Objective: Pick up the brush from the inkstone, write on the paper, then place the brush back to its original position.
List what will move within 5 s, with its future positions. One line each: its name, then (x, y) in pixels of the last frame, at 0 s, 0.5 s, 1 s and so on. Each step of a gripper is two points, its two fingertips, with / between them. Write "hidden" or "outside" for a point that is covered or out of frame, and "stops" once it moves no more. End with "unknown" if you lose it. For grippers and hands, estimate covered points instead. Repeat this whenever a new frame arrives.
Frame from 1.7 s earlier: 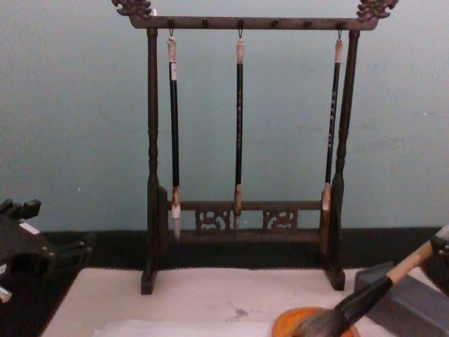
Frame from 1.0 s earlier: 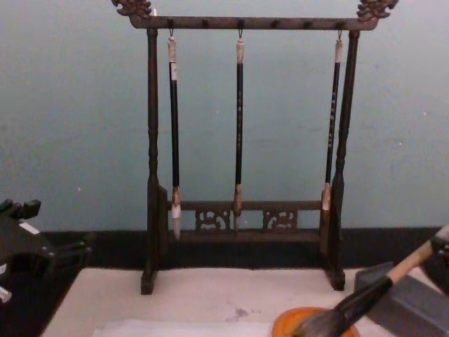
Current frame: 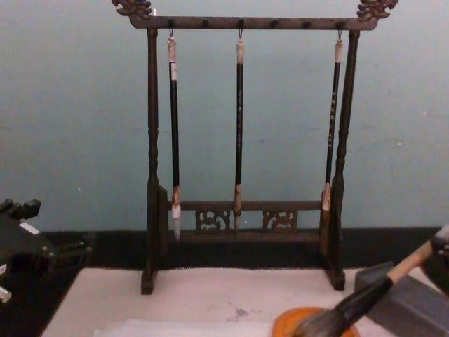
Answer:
robot's right gripper: (434, 238)/outside (434, 238)/outside (441, 234)/outside outside outside (434, 231)/outside (416, 213)/(437, 256) (417, 215)/(436, 254) (423, 225)/(432, 245) (427, 232)/(431, 240) (428, 227)/(431, 235)

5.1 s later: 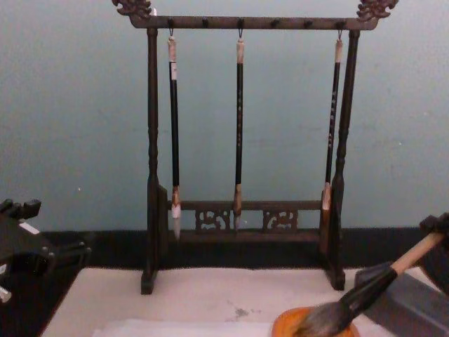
large calligraphy brush: (373, 284) (364, 253) (360, 238) (341, 226) (324, 215) (318, 209) (312, 202) (278, 163) (241, 187) (223, 224) (227, 242)
robot's right gripper: (431, 224)/(434, 232) (421, 186)/(424, 195) (409, 169)/(412, 178) (380, 143)/(386, 149) (322, 117)/(330, 118) (310, 103)/(319, 103) (310, 104)/(319, 104) (261, 58)/(271, 56) (219, 75)/(229, 73) (179, 130)/(189, 127) (172, 163)/(183, 159)

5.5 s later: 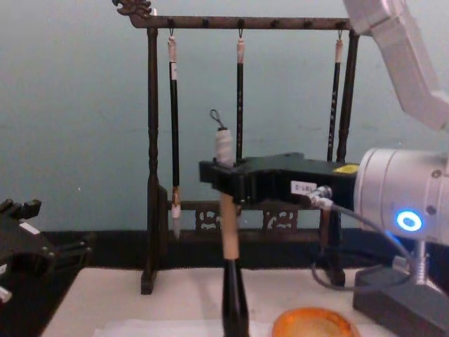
large calligraphy brush: (232, 261) (234, 246) (194, 247) (183, 252) (203, 251) (222, 250) (234, 225) (242, 191) (241, 191) (261, 165) (322, 169)
robot's right gripper: (206, 165)/(215, 162) (223, 155)/(232, 152) (163, 131)/(174, 128) (142, 164)/(154, 160) (174, 164)/(185, 159) (206, 153)/(216, 150) (202, 131)/(212, 127) (224, 87)/(234, 84) (223, 87)/(233, 84) (244, 61)/(254, 61) (369, 54)/(377, 59)

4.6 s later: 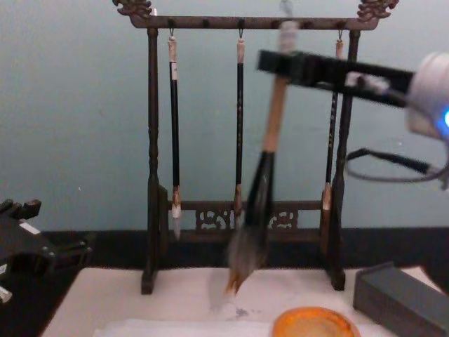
large calligraphy brush: (265, 160) (336, 171) (365, 212) (379, 244) (373, 258) (367, 269) (369, 280) (368, 286) (361, 283) stops
robot's right gripper: (268, 55)/(277, 56) (386, 66)/(393, 73) (426, 137)/(431, 145) (435, 173)/(440, 182) (415, 183)/(420, 192) (415, 203)/(420, 212) (419, 220)/(424, 228) (416, 228)/(421, 237) (408, 225)/(413, 233) stops

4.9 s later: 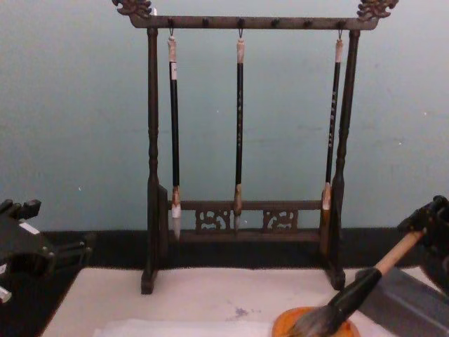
robot's right gripper: (410, 226)/(415, 235) (410, 226)/(415, 234) (401, 217)/(419, 243) (396, 207)/(426, 253) (398, 208)/(428, 255) (435, 180)/outside (399, 158)/outside (379, 229)/(439, 217) (373, 253)/(430, 240) stops

